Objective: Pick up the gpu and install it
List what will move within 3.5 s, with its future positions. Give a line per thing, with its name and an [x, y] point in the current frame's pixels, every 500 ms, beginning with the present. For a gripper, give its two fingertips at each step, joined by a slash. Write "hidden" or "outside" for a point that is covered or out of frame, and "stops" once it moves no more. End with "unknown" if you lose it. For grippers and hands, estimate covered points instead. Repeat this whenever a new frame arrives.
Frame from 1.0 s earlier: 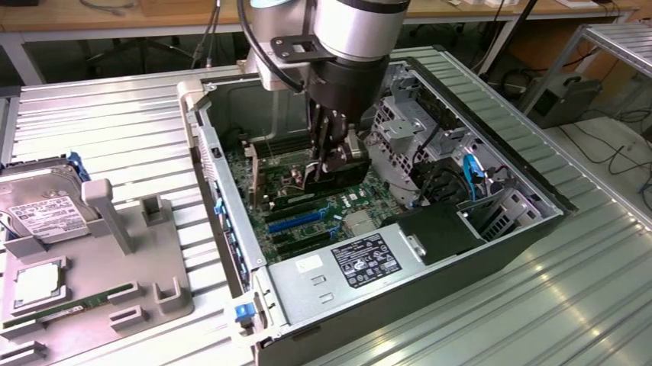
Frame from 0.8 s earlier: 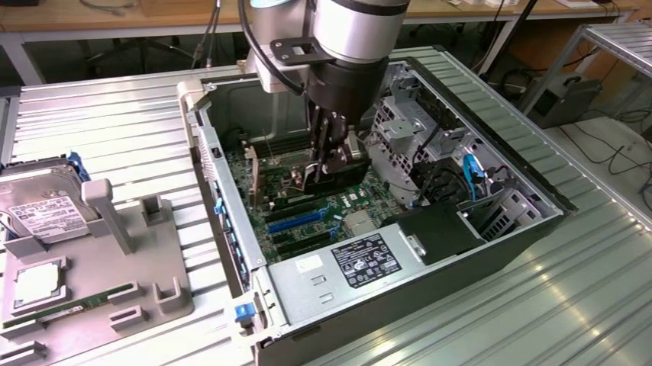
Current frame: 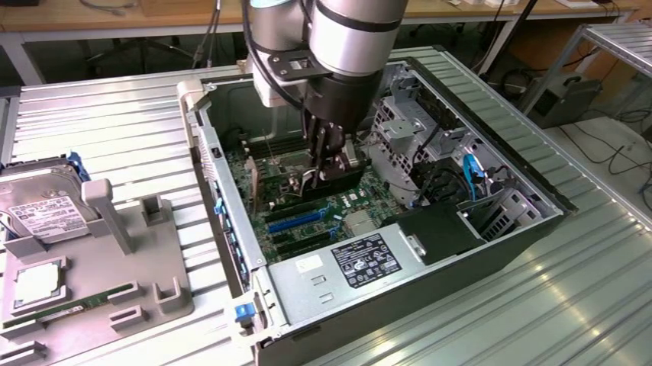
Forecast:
graphics card: [313, 185] [310, 189] [308, 193] [306, 196] [304, 200] [302, 203] stops
gripper: [315, 175]/[320, 184] [313, 179]/[317, 188] [308, 181]/[312, 190] [305, 185]/[309, 194] [304, 189]/[308, 198] [303, 193]/[308, 202] [303, 198]/[307, 206] [301, 199]/[305, 207]

